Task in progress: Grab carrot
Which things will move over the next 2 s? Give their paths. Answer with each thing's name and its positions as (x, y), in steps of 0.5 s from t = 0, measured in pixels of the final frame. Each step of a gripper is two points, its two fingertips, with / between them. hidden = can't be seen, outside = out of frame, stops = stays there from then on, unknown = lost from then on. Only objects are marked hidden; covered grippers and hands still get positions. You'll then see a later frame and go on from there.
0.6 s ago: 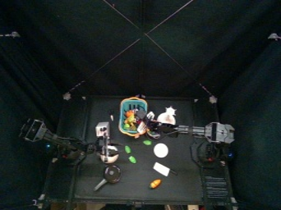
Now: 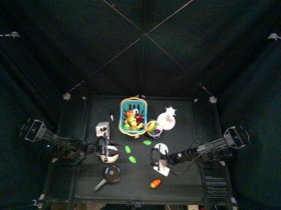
robot's right gripper: (148, 164)/(149, 153) (154, 186)/(153, 175) (156, 193)/(155, 182) (157, 190)/(157, 180) (156, 189)/(156, 180)

